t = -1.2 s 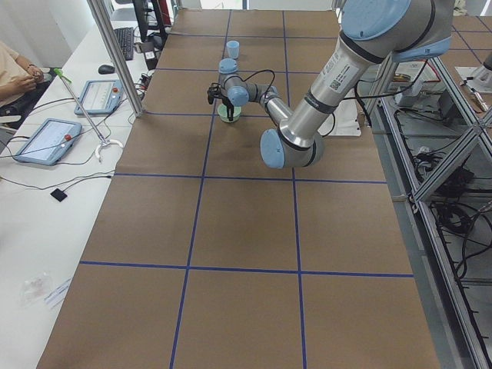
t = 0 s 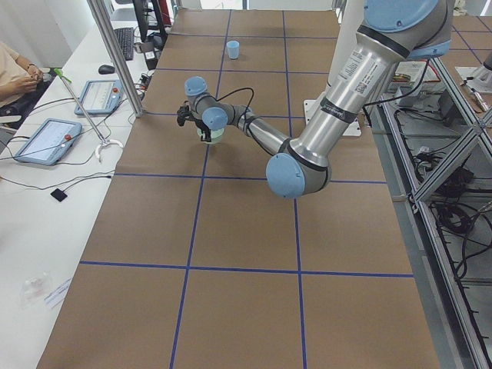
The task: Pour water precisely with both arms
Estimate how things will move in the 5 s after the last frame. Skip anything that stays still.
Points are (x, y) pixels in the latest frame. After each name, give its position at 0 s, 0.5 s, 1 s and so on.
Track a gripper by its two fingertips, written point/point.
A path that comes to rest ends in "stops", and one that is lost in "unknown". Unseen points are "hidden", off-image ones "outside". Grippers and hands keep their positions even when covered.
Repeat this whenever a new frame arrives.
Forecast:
light green bowl: (211, 134) (216, 165) (222, 195) (223, 209) (224, 214) stops
robot's left gripper: (210, 139)/(210, 139) (212, 174)/(212, 174) (217, 205)/(217, 205) (219, 218)/(220, 217) (216, 227)/(220, 218) (195, 232)/(204, 211) (186, 240)/(197, 216) (182, 257)/(195, 230) (191, 266)/(202, 238) stops

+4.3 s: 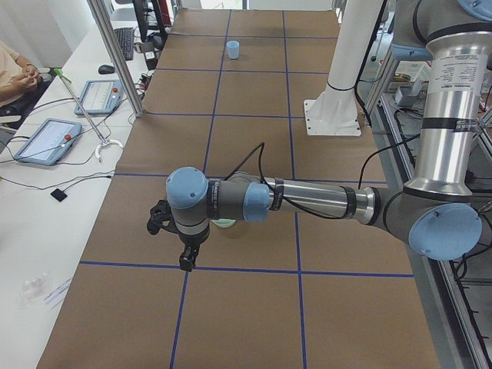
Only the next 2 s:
robot's left gripper: (192, 266)/(202, 238) (191, 266)/(202, 238) (193, 267)/(204, 239) (196, 269)/(207, 241) (202, 275)/(212, 247)

